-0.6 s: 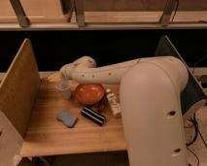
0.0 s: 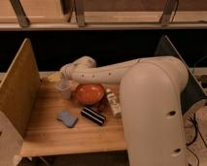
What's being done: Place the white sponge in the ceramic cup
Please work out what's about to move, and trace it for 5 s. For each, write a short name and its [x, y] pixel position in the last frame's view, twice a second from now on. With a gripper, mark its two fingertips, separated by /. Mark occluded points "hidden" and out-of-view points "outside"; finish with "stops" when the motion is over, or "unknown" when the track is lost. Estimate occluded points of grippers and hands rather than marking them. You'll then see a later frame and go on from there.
robot's right gripper: [49, 79]/[67, 69] [49, 79]/[67, 69] [49, 79]/[67, 69] [49, 81]/[67, 70] [57, 90]/[74, 79] [57, 92]/[76, 80] [54, 105]/[74, 93] [54, 106]/[75, 94] [53, 127]/[73, 113] [56, 131]/[75, 118] [56, 124]/[74, 111]

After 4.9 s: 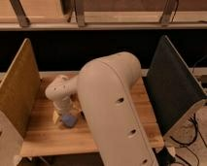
blue-gray sponge: [67, 119] [67, 120] [67, 121] [66, 116] [63, 101] [59, 86] [58, 75] [57, 69] [58, 69] [59, 80] [59, 85]
robot's right gripper: [56, 125]/[75, 112] [53, 122]/[68, 111] [57, 121]/[62, 118] [57, 116]/[61, 114] [50, 98]/[54, 95] [48, 79]/[52, 77] [51, 68]/[56, 66] [50, 58]/[54, 56] [54, 59]/[58, 58] [55, 70]/[58, 69] [52, 76]/[59, 74]

